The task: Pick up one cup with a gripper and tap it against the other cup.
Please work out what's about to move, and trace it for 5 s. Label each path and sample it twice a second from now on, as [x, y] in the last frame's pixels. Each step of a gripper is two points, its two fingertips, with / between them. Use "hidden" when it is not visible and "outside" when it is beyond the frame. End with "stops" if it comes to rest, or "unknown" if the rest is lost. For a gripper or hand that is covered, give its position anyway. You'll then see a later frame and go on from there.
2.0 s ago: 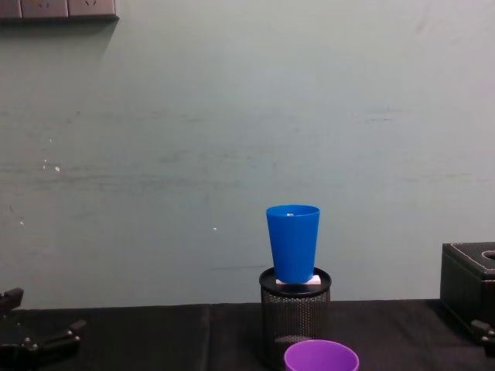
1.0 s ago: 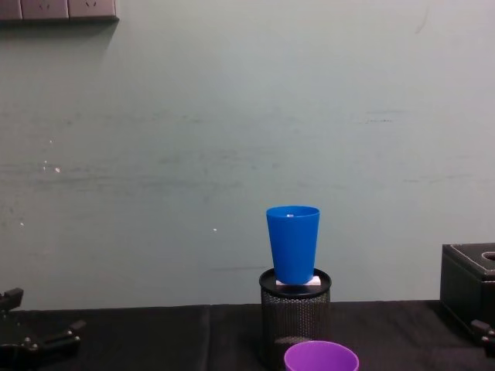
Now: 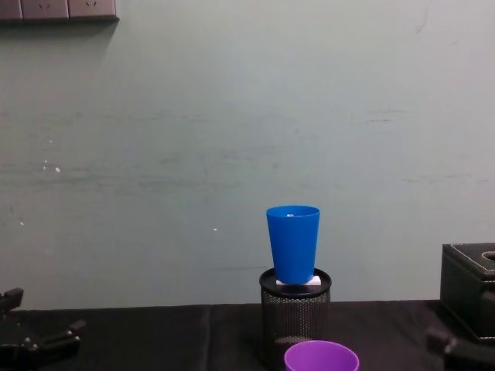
purple plastic cup: [321, 369] [321, 369] [321, 369] [321, 369] [321, 369] [321, 369] [320, 363] [320, 322] [320, 288] [319, 282] [319, 283]
robot's right gripper: [437, 345]/[489, 310] outside/[411, 367] outside/[363, 357] outside/[339, 360] outside/[335, 355] outside/[335, 353] outside/[329, 356] [294, 322]/[327, 296] [294, 266]/[328, 247] stops

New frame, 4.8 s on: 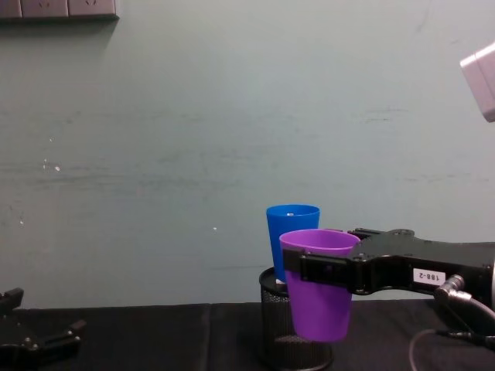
purple plastic cup: [319, 283] [319, 284] [319, 284] [319, 284] [319, 284] [319, 284] [319, 284] [319, 284] [319, 284] [319, 284] [310, 288]
robot's right gripper: [293, 266]/[328, 247] [294, 266]/[328, 247] [294, 266]/[328, 247] [294, 266]/[328, 247] [294, 266]/[328, 247] [294, 266]/[328, 247] [294, 266]/[328, 247] [294, 266]/[328, 247] [294, 266]/[328, 247] [294, 266]/[328, 247] [282, 275]/[316, 255]

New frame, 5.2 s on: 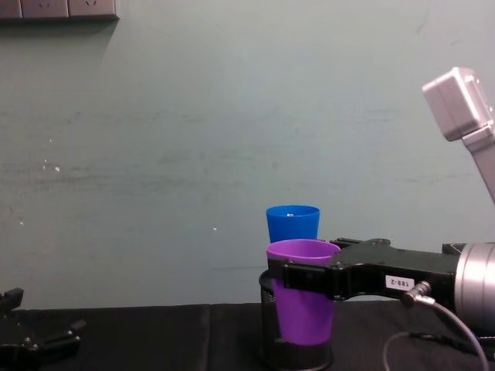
purple plastic cup: [304, 291] [303, 271] [302, 255] [299, 244] [297, 237] [299, 233] stops
robot's right gripper: [278, 274]/[312, 256] [279, 255]/[313, 240] [279, 240]/[312, 226] [277, 230]/[310, 216] [276, 222]/[309, 209] [279, 218]/[312, 207] stops

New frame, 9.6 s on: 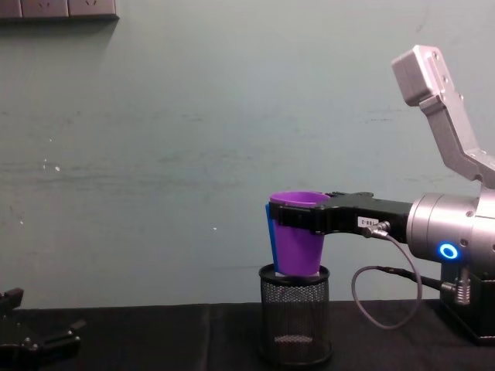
purple plastic cup: [299, 233] [292, 239] [286, 245] [286, 267] [313, 352] [331, 369] [335, 369] stops
robot's right gripper: [278, 216]/[311, 205] [278, 216]/[311, 205] [271, 216]/[303, 205] [256, 246]/[292, 226] [283, 342]/[323, 315] outside/[347, 361] outside/[350, 361] [301, 360]/[359, 322] [393, 279]/[463, 258] [471, 303]/outside [469, 302]/outside

